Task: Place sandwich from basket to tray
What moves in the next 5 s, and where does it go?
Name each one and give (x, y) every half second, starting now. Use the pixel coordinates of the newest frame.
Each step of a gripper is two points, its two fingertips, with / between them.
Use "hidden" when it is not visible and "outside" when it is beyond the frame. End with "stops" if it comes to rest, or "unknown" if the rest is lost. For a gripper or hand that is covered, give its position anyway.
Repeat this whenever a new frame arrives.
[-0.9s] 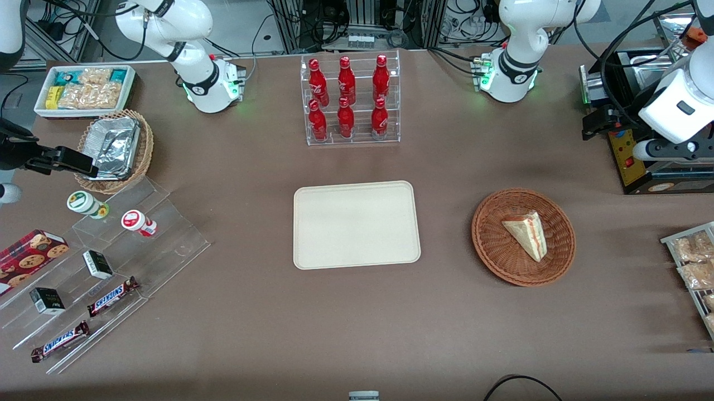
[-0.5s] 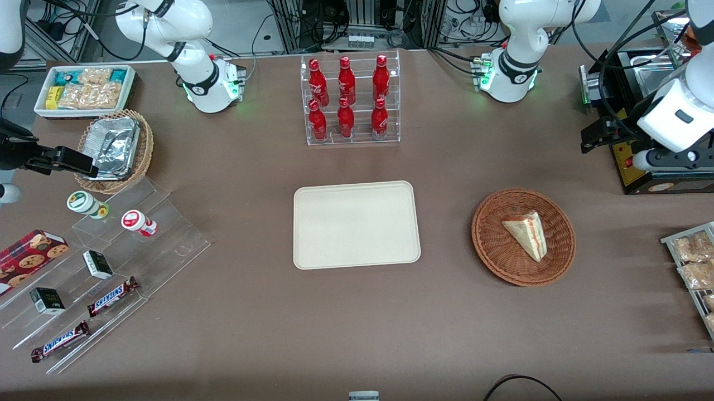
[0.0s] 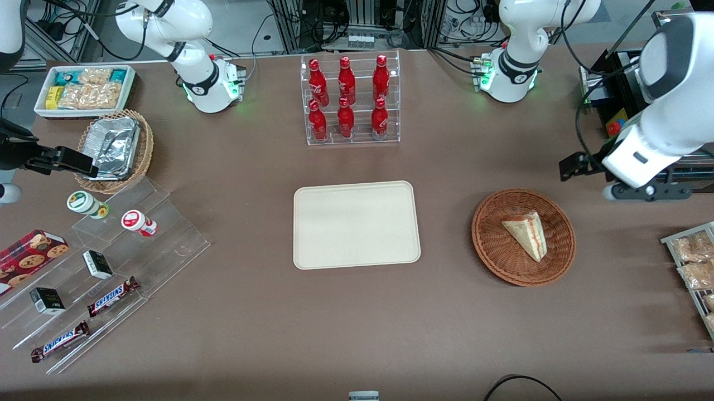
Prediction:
triangular sandwich: (528, 234) (528, 234) (528, 234) (528, 234) (528, 234) (528, 234) (528, 234) (524, 233) (499, 230) (449, 231) (392, 235)
gripper: (563, 178)/(604, 178) (537, 205)/(573, 205) (528, 216)/(560, 212) (517, 231)/(541, 214) (518, 232)/(542, 215) (516, 232)/(538, 215) (521, 230)/(535, 219) (526, 228)/(533, 223) (501, 220)/(506, 218) (448, 223)/(453, 221) (389, 221)/(394, 221)

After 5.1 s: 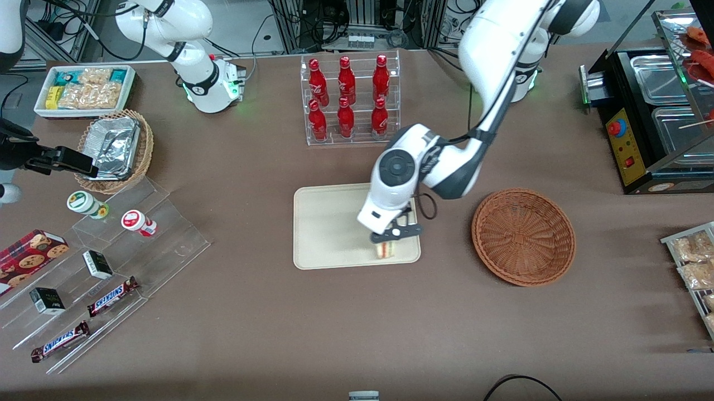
triangular sandwich: (385, 235) (373, 231) (362, 226) stops
gripper: (383, 221)/(388, 220) (353, 214)/(357, 213) (357, 209)/(362, 208) (356, 216)/(361, 215) (350, 218)/(366, 214) (338, 220)/(368, 212) (342, 207)/(375, 199) (397, 216)/(432, 210) (462, 209)/(500, 208) (531, 189)/(571, 193) (561, 159)/(604, 161)

